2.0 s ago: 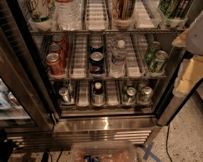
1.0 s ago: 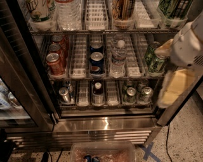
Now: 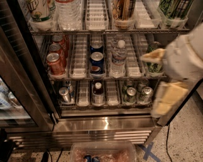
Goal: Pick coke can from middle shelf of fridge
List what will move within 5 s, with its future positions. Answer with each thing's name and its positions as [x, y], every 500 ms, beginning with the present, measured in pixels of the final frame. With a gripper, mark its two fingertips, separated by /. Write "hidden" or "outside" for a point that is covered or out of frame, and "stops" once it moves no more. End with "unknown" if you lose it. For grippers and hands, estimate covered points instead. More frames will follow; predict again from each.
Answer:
robot gripper: [141, 58]/[155, 116] outside outside [162, 47]/[173, 114] [154, 46]/[162, 114] [146, 44]/[150, 114] [140, 49]/[136, 109] [133, 51]/[126, 104] [130, 53]/[121, 106] [118, 57]/[106, 104] [107, 61]/[92, 103]

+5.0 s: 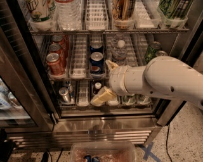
robot gripper: [107, 61]/[92, 103] [92, 64]/[72, 105] [78, 68]/[53, 108] [73, 67]/[47, 107] [73, 67]/[45, 105] [65, 67]/[32, 103] [57, 67]/[20, 101] [69, 64]/[30, 92] [76, 65]/[37, 89] [76, 66]/[42, 85] [67, 66]/[50, 76]

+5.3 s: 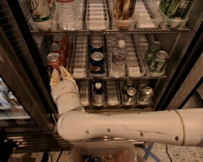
robot gripper: [61, 67]/[55, 70] [66, 64]/[48, 73] [66, 64]/[46, 74] [65, 64]/[45, 73] [64, 63]/[45, 71] [63, 61]/[44, 69] [63, 60]/[44, 68] [63, 60]/[45, 67] [63, 60]/[46, 67] [63, 59]/[46, 66] [62, 57]/[45, 64]

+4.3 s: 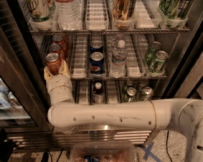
red Coke can: [55, 64] [54, 62] [53, 59] [53, 57] [53, 60] [56, 64] [64, 69] [74, 67] [82, 63] [84, 70] [85, 77]
red Coke can: [58, 55] [58, 55] [58, 55] [58, 55] hidden hidden [56, 64] stops
red Coke can: [60, 46] [60, 46] [60, 46] [60, 47] [59, 49] [59, 52] [58, 54] stops
red Coke can: [62, 39] [62, 39] [62, 39] [62, 40] [62, 41] [61, 43] [61, 46] stops
robot gripper: [63, 60]/[46, 67] [63, 58]/[45, 64] [62, 55]/[44, 62] [62, 53]/[43, 60] [62, 55]/[43, 63] [64, 58]/[45, 68] [73, 62]/[52, 75] [83, 59]/[63, 71] [91, 54]/[72, 65] [92, 60]/[73, 72] [93, 66]/[75, 78]

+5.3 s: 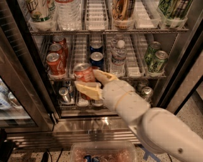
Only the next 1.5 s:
red Coke can: [86, 81] [101, 90] [103, 96] [101, 101]
robot gripper: [94, 71]/[75, 83] [110, 79]/[93, 93] [111, 84]/[95, 100] [109, 88]/[94, 106]

